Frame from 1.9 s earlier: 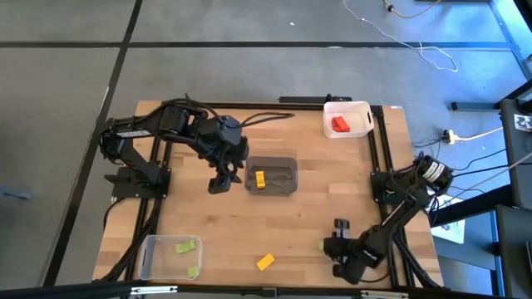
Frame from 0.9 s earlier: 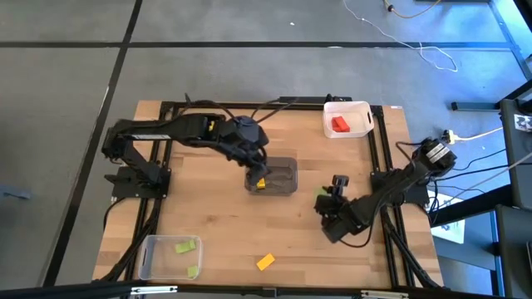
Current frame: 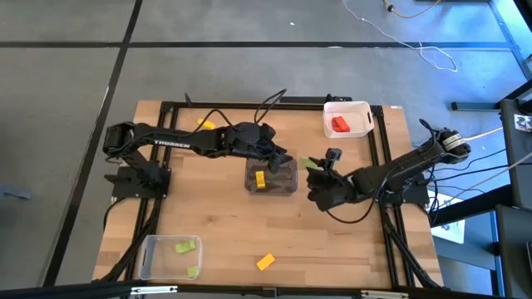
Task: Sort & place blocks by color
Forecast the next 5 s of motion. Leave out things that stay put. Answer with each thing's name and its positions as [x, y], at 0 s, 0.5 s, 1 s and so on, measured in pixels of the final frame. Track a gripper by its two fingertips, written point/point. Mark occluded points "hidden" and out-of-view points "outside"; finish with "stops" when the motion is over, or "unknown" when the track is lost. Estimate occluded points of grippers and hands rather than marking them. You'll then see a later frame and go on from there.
green block: [309, 163] [294, 154] [293, 154] [292, 153] [288, 152] [283, 152] hidden hidden [194, 256] hidden hidden
robot's left gripper: [288, 151]/[293, 158] [287, 153]/[292, 160] [283, 150]/[289, 157] [283, 147]/[290, 153] [287, 151]/[289, 153] [284, 151]/[285, 153] [241, 161]/[242, 163] [196, 209]/[197, 211] [173, 248]/[173, 251] [182, 251]/[183, 258] [186, 243]/[187, 250]
robot's right gripper: [307, 166]/[310, 160] [293, 158]/[295, 151] [292, 156]/[294, 150] [288, 157]/[290, 150] [288, 157]/[289, 150] [287, 160]/[289, 151] [295, 150]/[299, 140] [291, 173]/[290, 163] [295, 185]/[293, 176] stops

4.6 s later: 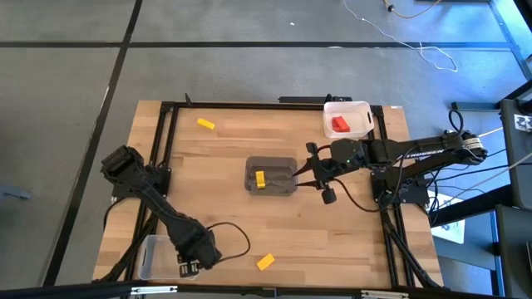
robot's left gripper: [183, 250]/[184, 257] [190, 234]/[192, 241] [202, 189]/[206, 194] [206, 178]/[210, 182] [208, 167]/[213, 171] [207, 166]/[212, 170] [205, 166]/[210, 170] [216, 189]/[217, 195] [216, 192]/[216, 199] stops
robot's right gripper: [296, 185]/[293, 177] [297, 186]/[295, 177] [296, 170]/[296, 162] [302, 183]/[300, 168] [303, 197]/[296, 182] [288, 214]/[279, 201] [281, 238]/[271, 226] [274, 258]/[264, 247] [273, 268]/[263, 258] [270, 266]/[261, 257] [263, 263]/[258, 257]

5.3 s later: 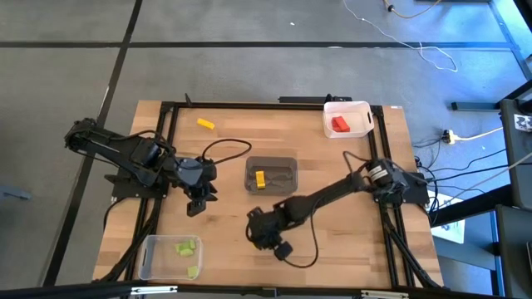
robot's left gripper: [217, 193]/[217, 199] [217, 193]/[217, 200] [219, 187]/[219, 193] [221, 173]/[223, 179] [222, 161]/[225, 166] [214, 132]/[219, 135] [202, 117]/[206, 120] [200, 116]/[203, 120] [202, 124]/[204, 127] [202, 124]/[204, 127] [206, 124]/[209, 127]
robot's right gripper: [261, 246]/[257, 240] [261, 193]/[258, 186] [270, 171]/[269, 165] [278, 175]/[276, 168] [282, 176]/[278, 164] [274, 164]/[269, 151] [274, 146]/[272, 132] [272, 146]/[271, 131] [274, 152]/[271, 138] stops

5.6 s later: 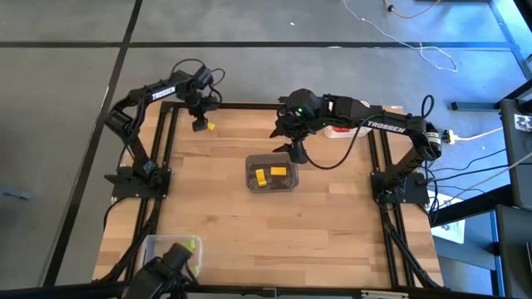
long yellow block: [206, 124] hidden [206, 124] [206, 124] [206, 124] [206, 124] [205, 124] [203, 121] [223, 135] [243, 148] [259, 161]
robot's left gripper: [204, 119]/[205, 128] [207, 115]/[209, 125] [209, 120]/[210, 130] [210, 120]/[210, 129] [210, 122]/[209, 131] [208, 122]/[208, 128] [207, 123]/[208, 127] [207, 119]/[208, 123] [216, 118]/[217, 123] [236, 152]/[235, 156] [267, 158]/[266, 163]
robot's right gripper: [274, 152]/[271, 138] [274, 152]/[271, 138] [274, 152]/[271, 138] [274, 152]/[271, 138] [274, 152]/[271, 138] [274, 152]/[271, 138] [274, 152]/[271, 138] [274, 152]/[271, 138] [274, 152]/[271, 138] [273, 152]/[270, 138] [280, 161]/[274, 148]

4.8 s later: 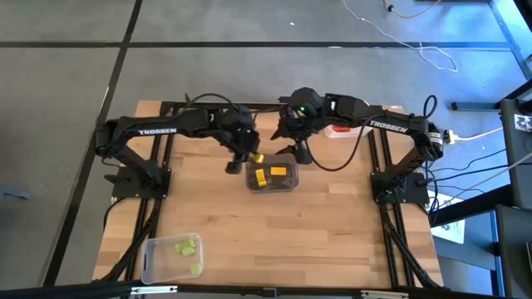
long yellow block: [255, 156] [265, 169] [270, 176] stops
robot's left gripper: [258, 157]/[256, 162] [272, 167]/[271, 172] [272, 173]/[271, 179] [272, 175]/[271, 180] [260, 149]/[260, 149] [221, 123]/[221, 123] [175, 127]/[175, 127] [126, 130]/[126, 130] [127, 139]/[127, 139] [137, 139]/[137, 139] [148, 137]/[148, 137]
robot's right gripper: [276, 155]/[271, 141] [289, 166]/[282, 152] [295, 165]/[287, 152] [296, 165]/[288, 151] [317, 166]/[309, 152] [313, 165]/[307, 152] [307, 164]/[302, 151] [306, 167]/[301, 158] [317, 167]/[317, 166] [355, 160]/[355, 160] [381, 157]/[381, 157]

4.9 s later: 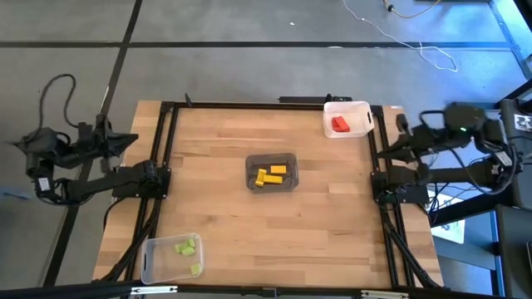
robot's left gripper: [139, 135]/[139, 135] [169, 138]/[169, 138] [193, 141]/[193, 141] [208, 149]/[208, 149] stops
robot's right gripper: [374, 157]/[374, 157] [389, 161]/[389, 161] [376, 167]/[376, 167] [358, 172]/[358, 172] [339, 174]/[339, 174] [334, 171]/[334, 170] stops

